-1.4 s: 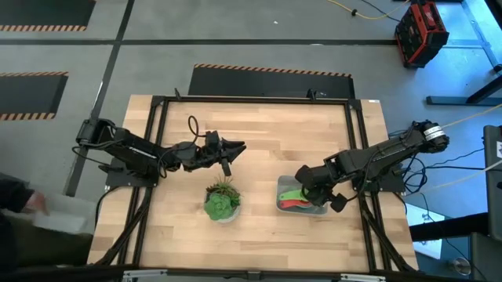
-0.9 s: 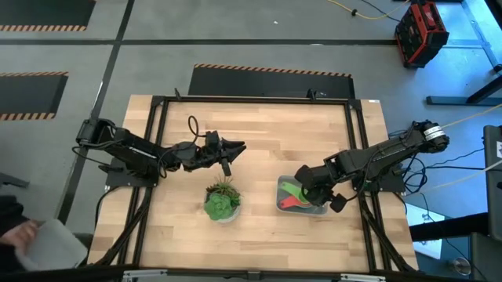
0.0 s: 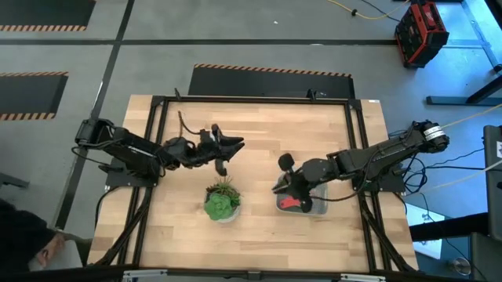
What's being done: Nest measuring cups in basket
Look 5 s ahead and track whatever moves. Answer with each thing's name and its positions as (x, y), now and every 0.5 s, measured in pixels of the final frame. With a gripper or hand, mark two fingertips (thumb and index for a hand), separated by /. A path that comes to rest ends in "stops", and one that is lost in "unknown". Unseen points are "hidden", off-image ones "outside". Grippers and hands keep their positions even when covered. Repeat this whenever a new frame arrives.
translucent plastic container: (60, 259) (53, 262) (53, 262) (60, 250) (60, 233) (61, 216) (54, 201) (36, 191) (17, 180) (43, 189) (52, 198)
human hand: (43, 265)/(60, 248) (42, 253)/(56, 251) (37, 258)/(53, 253) (36, 248)/(49, 242) (37, 237)/(47, 230) (38, 225)/(45, 217) (39, 219)/(44, 210) outside outside outside (44, 215)/(49, 207)
robot's left gripper: (244, 139)/(245, 143) (229, 138)/(229, 142) (213, 144)/(213, 147) (211, 149)/(211, 150) (207, 151)/(207, 151) (205, 155)/(205, 155) (205, 156)/(205, 156) (204, 154)/(204, 155) (200, 152)/(200, 153) stops
robot's right gripper: (275, 193)/(274, 191) (287, 181)/(286, 178) (325, 166)/(324, 163) (337, 168)/(336, 166) (336, 172)/(335, 170) (340, 173)/(339, 171) (336, 175)/(335, 173) (328, 180)/(326, 177) (323, 182)/(322, 180) stops

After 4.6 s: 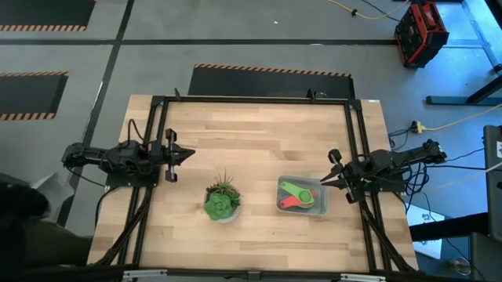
translucent plastic container: (50, 192) (53, 200) (64, 207) (61, 205) (56, 202) (55, 196) (62, 208) (53, 201) hidden hidden hidden
robot's right gripper: (321, 184)/(320, 182) (320, 184)/(319, 182) (320, 184)/(319, 182) (320, 184)/(319, 181) (317, 171)/(317, 168) (316, 158)/(316, 156) (315, 160)/(315, 158) (315, 167)/(315, 164) stops

